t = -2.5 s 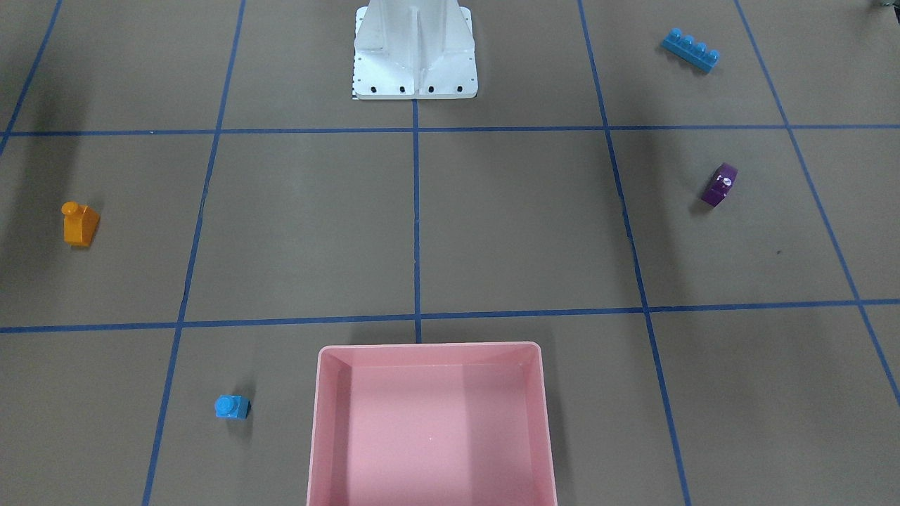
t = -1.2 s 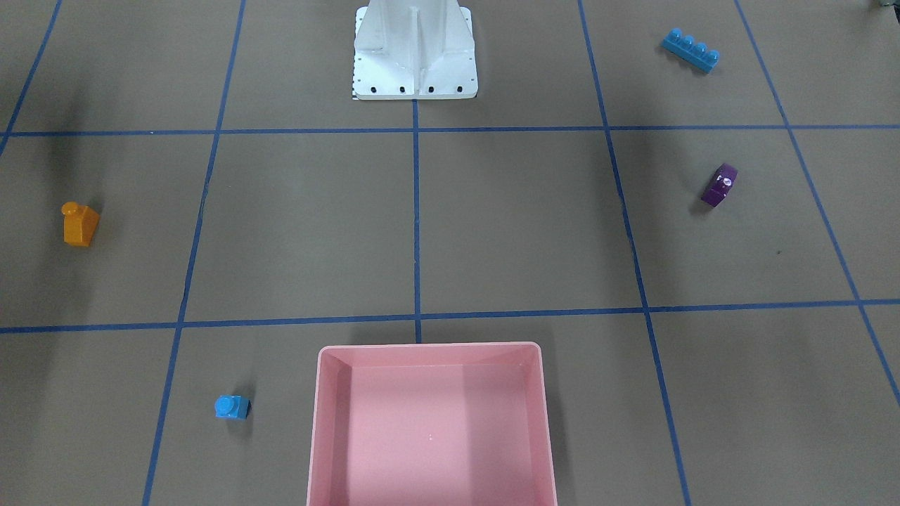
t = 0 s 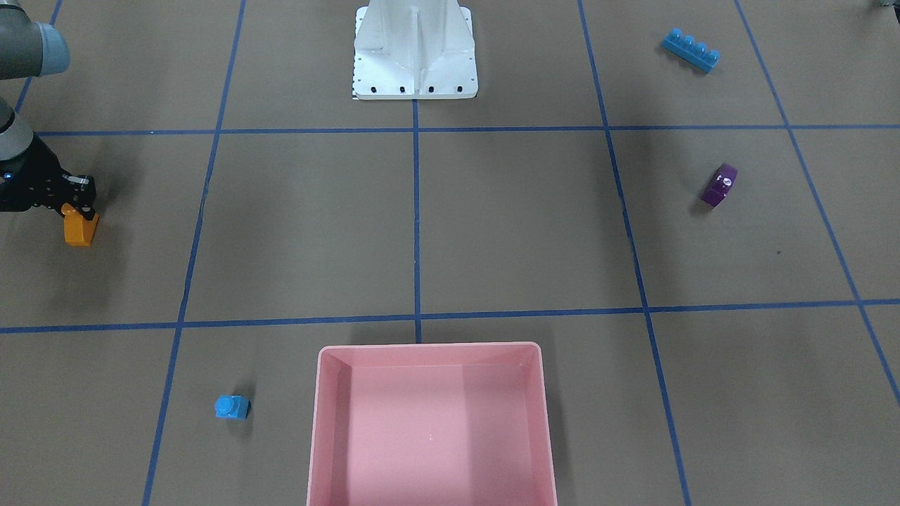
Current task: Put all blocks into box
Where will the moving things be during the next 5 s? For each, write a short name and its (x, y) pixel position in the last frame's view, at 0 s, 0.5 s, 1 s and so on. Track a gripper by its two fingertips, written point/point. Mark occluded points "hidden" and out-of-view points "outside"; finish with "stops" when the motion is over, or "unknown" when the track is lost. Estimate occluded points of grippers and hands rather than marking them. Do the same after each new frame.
orange block: (80, 225) (98, 268) (144, 318) (242, 382) (340, 447) (368, 444) (387, 433) stops
robot's left gripper: outside outside outside outside outside outside/(872, 215) (837, 234)/(789, 208) (786, 206)/(744, 181) (759, 191)/(719, 167) (741, 192)/(709, 173) (728, 188)/(713, 181)
robot's right gripper: (94, 219)/(71, 219) (99, 238)/(80, 239) (160, 326)/(139, 327) (252, 423)/(228, 422) (359, 440)/(334, 438) (408, 416)/(359, 410) (419, 407)/(356, 400) (419, 395)/(355, 388) (416, 396)/(352, 389) (412, 396)/(347, 390) (382, 409)/(315, 404)

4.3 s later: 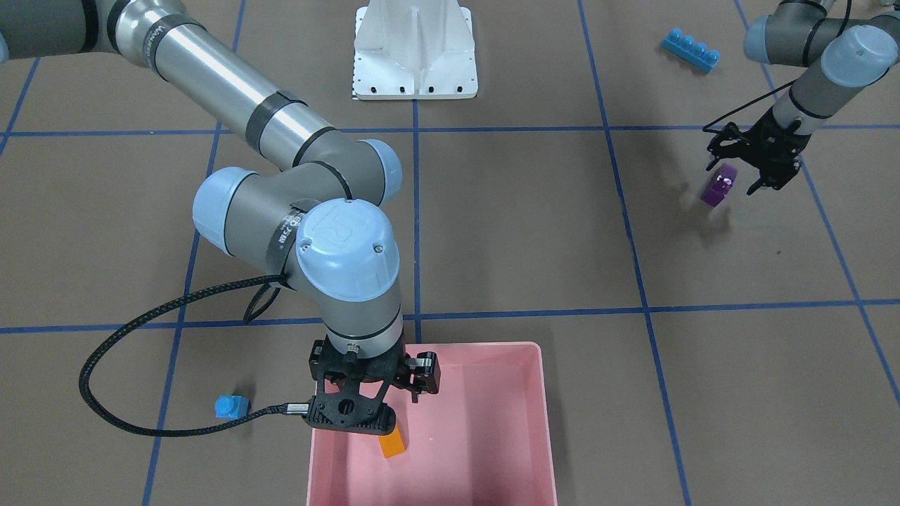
purple block: (719, 184) (716, 189) (712, 196) (660, 257) (592, 346) (524, 432) (464, 450) stops
small blue block: (232, 408) (232, 408) (232, 408) hidden hidden (232, 408) (232, 408) (232, 408) (241, 418) (256, 434) (329, 436)
robot's left gripper: (749, 192)/(710, 168) (731, 188)/(715, 179) (720, 195)/(704, 189) (684, 243)/(666, 240) (599, 342)/(578, 346) (528, 415)/(504, 425) (515, 400)/(454, 417) (507, 392)/(441, 409) (502, 389)/(436, 404) (516, 381)/(448, 390) (638, 364)/(570, 356)
robot's right gripper: (414, 396)/(349, 389) (404, 400)/(339, 394) (345, 422)/(277, 419) (251, 433)/(181, 436) (212, 423)/(143, 427) (213, 410)/(147, 413) (234, 397)/(171, 401) (254, 406)/(198, 409) (248, 412)/(223, 413) (261, 436)/(238, 435) (344, 443)/(319, 436)

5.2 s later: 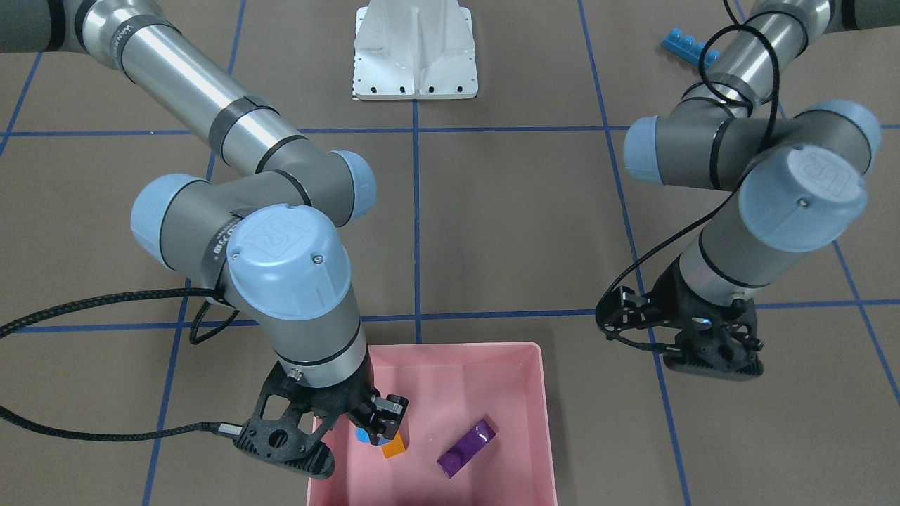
orange block: (388, 433) (388, 427) (387, 421) stops
small blue block: (371, 433) (379, 452) (386, 470) (394, 489) stops
robot's left gripper: (674, 343)/(611, 333) (728, 256)/(671, 245) (774, 172)/(723, 166) (786, 105)/(742, 101) (750, 64)/(710, 64) (728, 46)/(688, 49) (727, 47)/(688, 47) (723, 46)/(684, 45) (712, 42)/(674, 41) stops
robot's right gripper: (372, 436)/(339, 425) (398, 417)/(331, 397) (380, 390)/(309, 374) (358, 382)/(287, 369) (347, 371)/(277, 359) (338, 365)/(268, 353) (336, 357)/(266, 346) stops

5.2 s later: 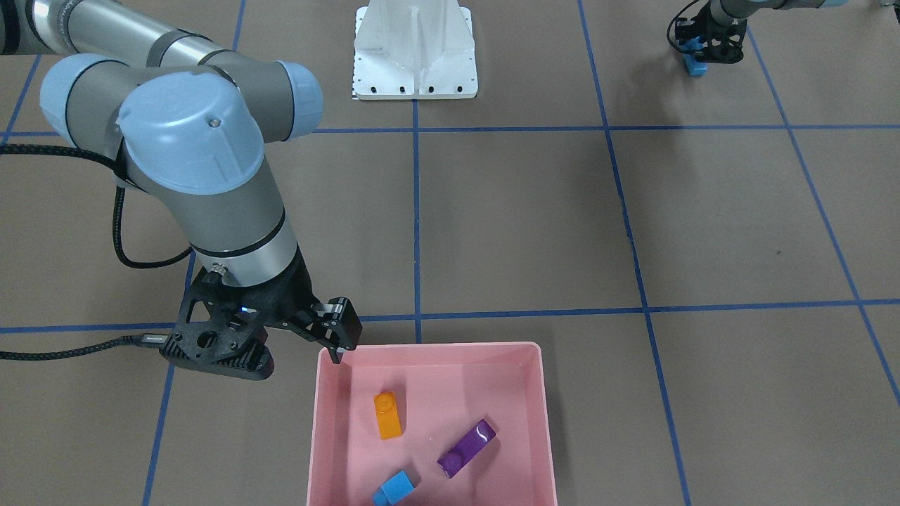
purple block: (467, 447) (467, 447) (467, 447) (467, 447) (467, 447) (470, 454) (475, 464) (480, 474) stops
long blue block: (693, 55) (689, 38) (667, 46) (613, 101) (559, 155) (513, 250) (475, 342) (443, 422) stops
robot's left gripper: (700, 42)/(680, 41) (693, 36)/(680, 35) (678, 17)/(665, 15) (627, 71)/(614, 67) (557, 148)/(542, 144) (496, 265)/(478, 265) (472, 380)/(450, 384) (511, 378)/(449, 381) (608, 373)/(547, 366) (655, 373)/(597, 361) (659, 368)/(601, 356)
robot's right gripper: (337, 356)/(266, 345) (333, 358)/(262, 347) (300, 372)/(225, 365) (219, 389)/(141, 387) (156, 382)/(78, 382) (110, 329)/(36, 332) (60, 251)/outside (9, 168)/outside outside outside outside

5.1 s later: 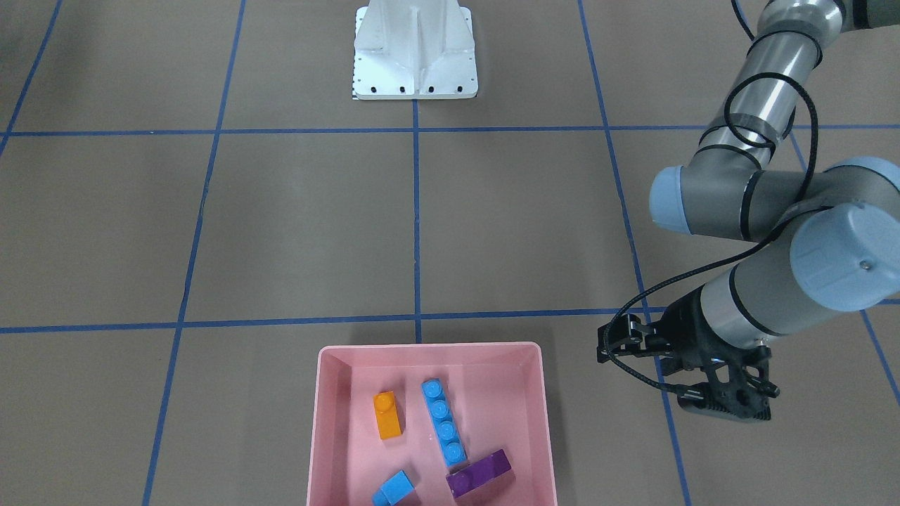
green block: hidden hidden hidden hidden hidden hidden (68, 336) (205, 416) (354, 444) (406, 464) (424, 470)
robot's left gripper: (659, 368)/(601, 355) (657, 367)/(599, 354) (658, 367)/(600, 354) (660, 368)/(602, 354) (664, 367)/(605, 354) (673, 358)/(616, 345) (675, 355)/(619, 343) (675, 355)/(618, 344) (674, 355)/(618, 344) (673, 355)/(618, 343) (681, 355)/(625, 344)
robot's right gripper: outside outside outside outside outside outside (44, 357)/(17, 363) (230, 418)/(203, 420) (369, 433)/(342, 434) (414, 423)/(384, 424) (425, 418)/(357, 420)

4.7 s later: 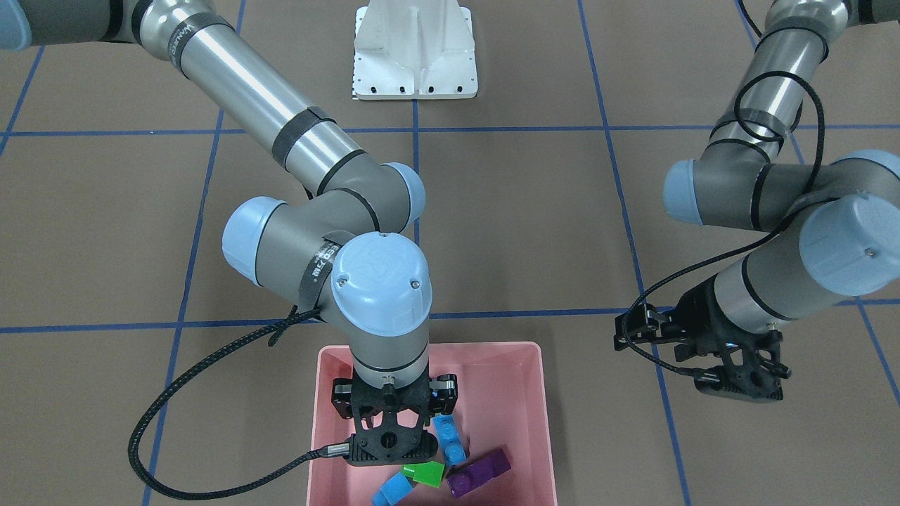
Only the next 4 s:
robot's left gripper: (674, 355)/(618, 343) (697, 356)/(641, 345) (828, 342)/(768, 324) outside/(897, 278) outside outside outside stops
robot's right gripper: (422, 420)/(376, 422) (409, 419)/(339, 420) (306, 391)/(231, 396) (150, 351)/(75, 362) outside outside outside stops

